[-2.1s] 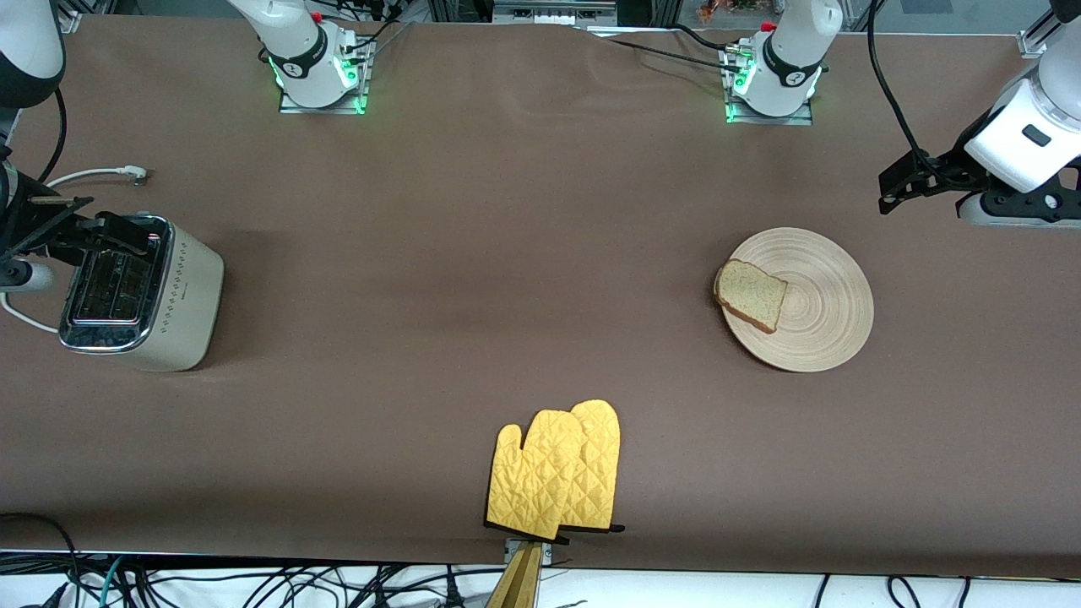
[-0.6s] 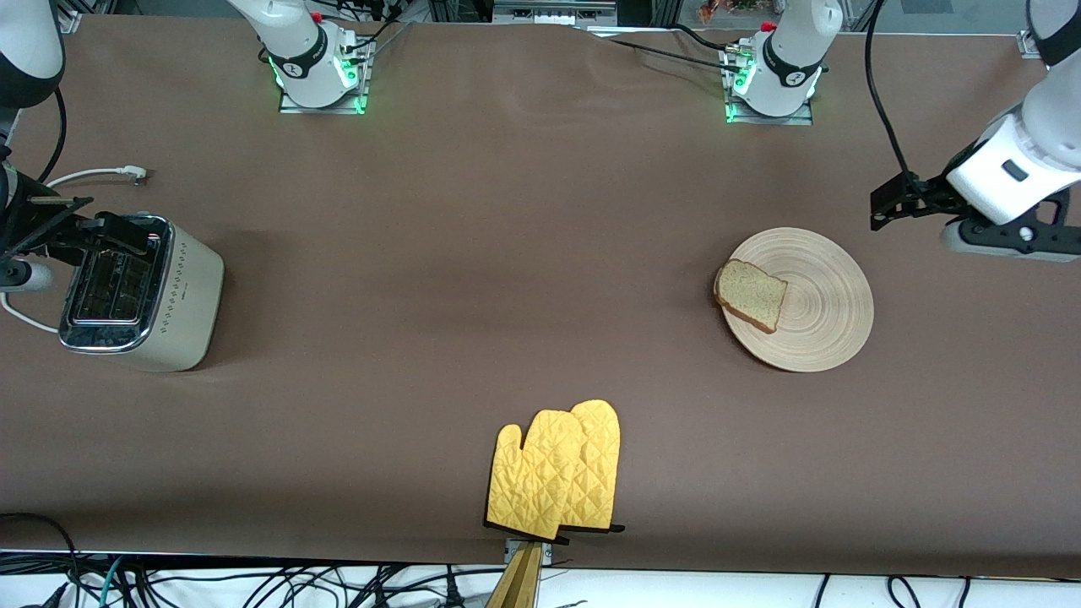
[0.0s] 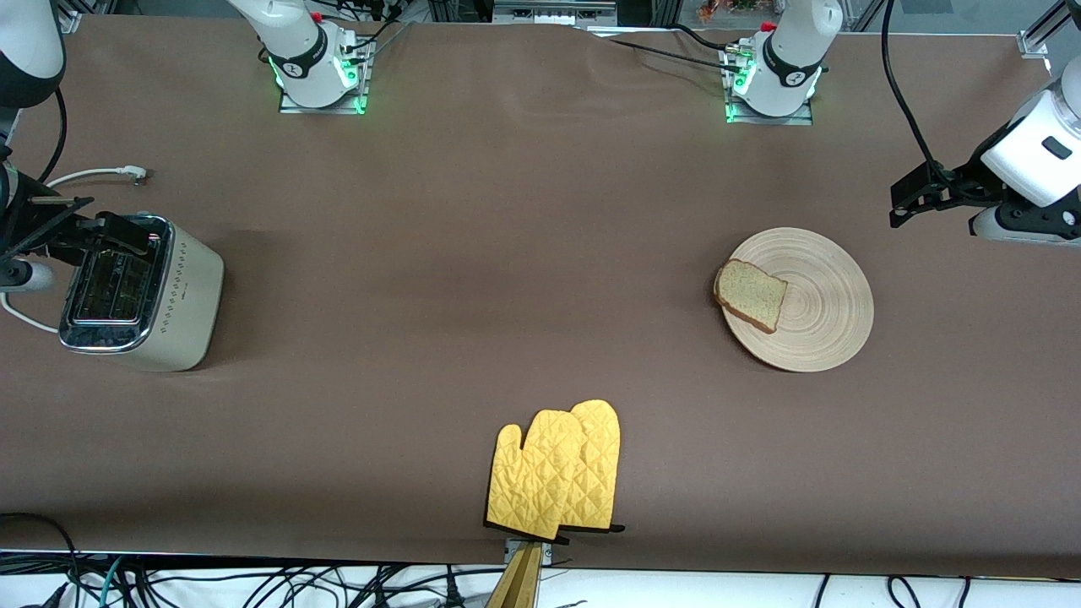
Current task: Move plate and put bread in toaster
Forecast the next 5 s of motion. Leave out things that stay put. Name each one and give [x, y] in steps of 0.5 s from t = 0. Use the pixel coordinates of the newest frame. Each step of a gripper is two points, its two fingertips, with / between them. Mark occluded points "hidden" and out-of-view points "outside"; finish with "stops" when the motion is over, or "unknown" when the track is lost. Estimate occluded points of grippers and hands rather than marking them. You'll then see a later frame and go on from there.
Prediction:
robot's left gripper: [895, 220]/[968, 226] [891, 215]/[963, 221] [881, 206]/[953, 213] [885, 207]/[956, 214] [887, 208]/[958, 214] [887, 208]/[958, 214] [887, 208]/[958, 214] [887, 208]/[958, 214] [888, 209]/[960, 214] [866, 234]/[930, 238] [883, 259]/[942, 261]

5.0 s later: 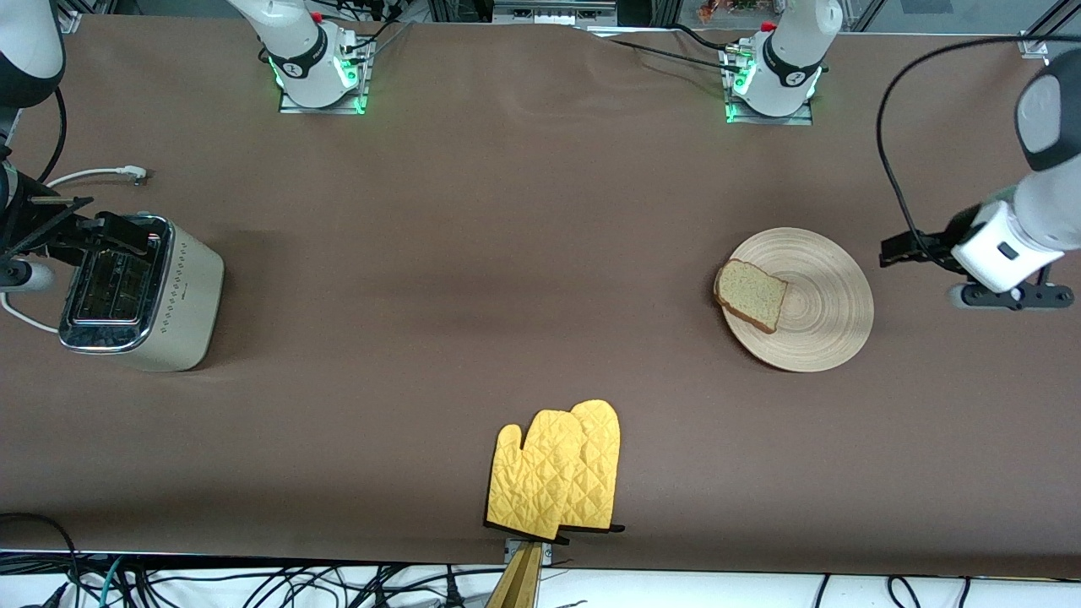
round wooden plate: [797, 299] [797, 299] [797, 299] [797, 299] [797, 299] [796, 299] [783, 298] [756, 298] [680, 301] [552, 282] [528, 283]
slice of bread: [752, 294] [752, 294] [752, 294] [752, 294] [752, 294] [751, 294] [736, 291] [709, 288] [633, 290] [508, 270] [486, 272]
robot's left gripper: [885, 261]/[944, 264] [922, 281]/[957, 292] [887, 286]/[902, 297] [854, 286]/[865, 299] [842, 288]/[850, 298] [836, 291]/[838, 293] [835, 289]/[837, 292] [807, 297]/[808, 299] [727, 300]/[728, 302] [604, 283]/[606, 285] [562, 278]/[565, 281]

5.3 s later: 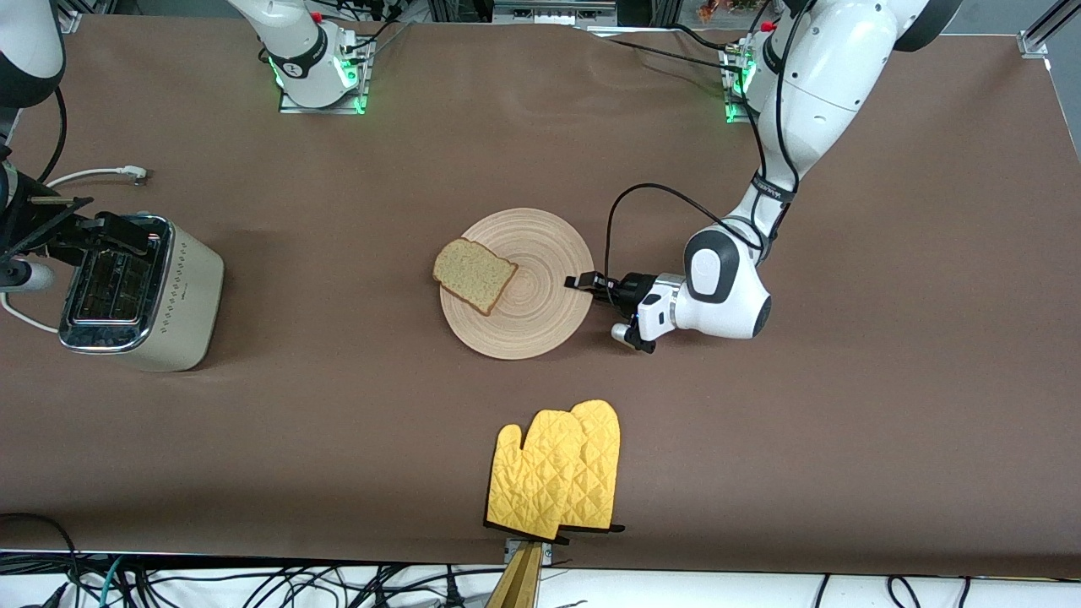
robot's left gripper: [566, 281]/[570, 283] [566, 286]/[569, 288] [571, 290]/[585, 296] [659, 295]/[681, 307] [767, 270]/[812, 286] [846, 202]/[908, 215] [891, 177]/[961, 182] [885, 186]/[952, 188] [876, 184]/[943, 185] stops
robot's right gripper: [83, 259]/[149, 257] [82, 259]/[149, 257] [84, 260]/[150, 258] [94, 265]/[158, 263] [106, 271]/[169, 270] [118, 271]/[178, 270] [206, 269]/[260, 280] [337, 281]/[382, 300] [402, 274]/[442, 297] [412, 267]/[451, 289] [429, 257]/[467, 279]

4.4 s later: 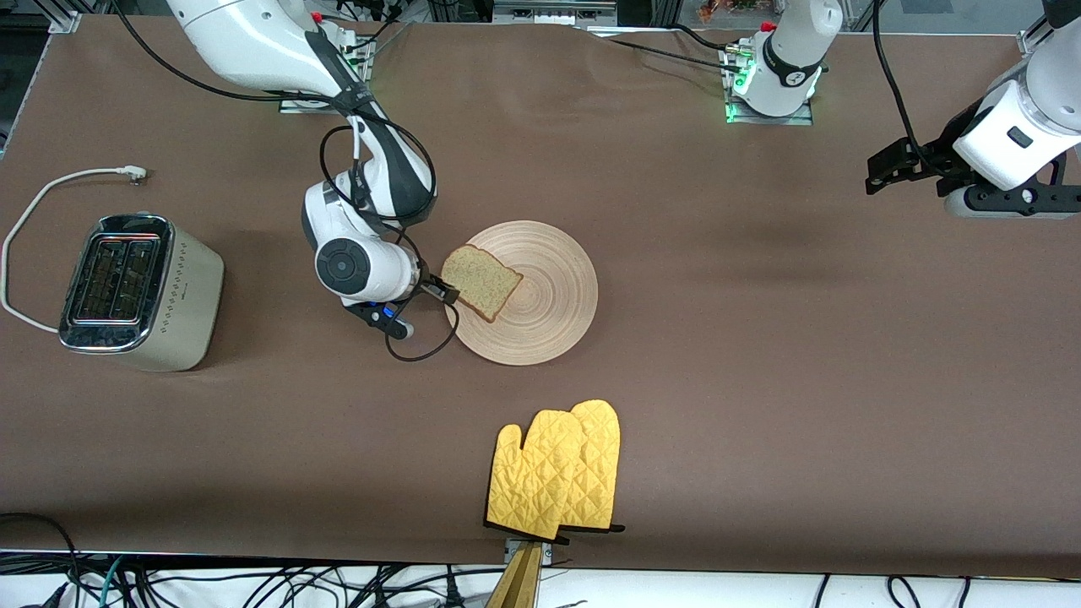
slice of bread: [481, 282] [481, 282] [481, 282] [483, 282] [485, 282] [474, 295] [422, 308] [304, 290] [152, 257] [81, 261] [56, 275]
robot's right gripper: [410, 268]/[448, 290] [425, 260]/[463, 281] [433, 255]/[471, 276] [439, 256]/[471, 273] [455, 263]/[460, 266] [458, 271]/[461, 272] [405, 287]/[407, 288] [272, 266]/[275, 267] [96, 236]/[100, 236] [10, 243]/[14, 243] [0, 259]/[5, 259]

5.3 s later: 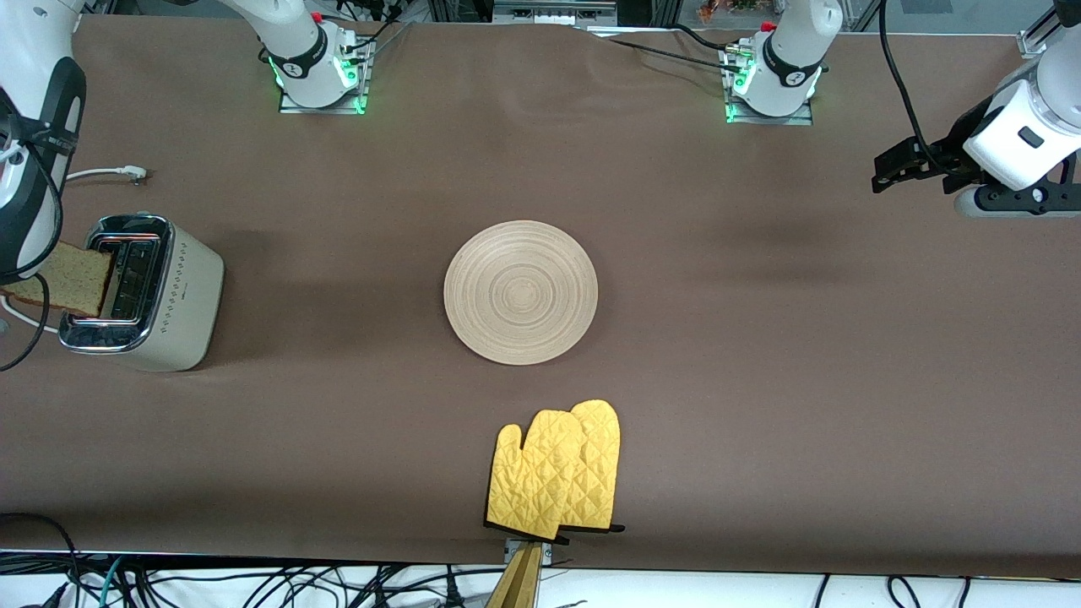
slice of bread: [59, 277] [70, 282] [77, 284] [83, 284] hidden [86, 284] [86, 284] hidden hidden [86, 284] [86, 284]
robot's right gripper: outside/[4, 263] [14, 272]/[18, 272] [36, 273]/[41, 274] [50, 271]/[54, 272] [27, 267]/[74, 277] [13, 275]/[86, 286] [90, 288]/[154, 290] [159, 287]/[222, 280] [122, 276]/[187, 266] [77, 252]/[144, 245] [86, 236]/[151, 233]

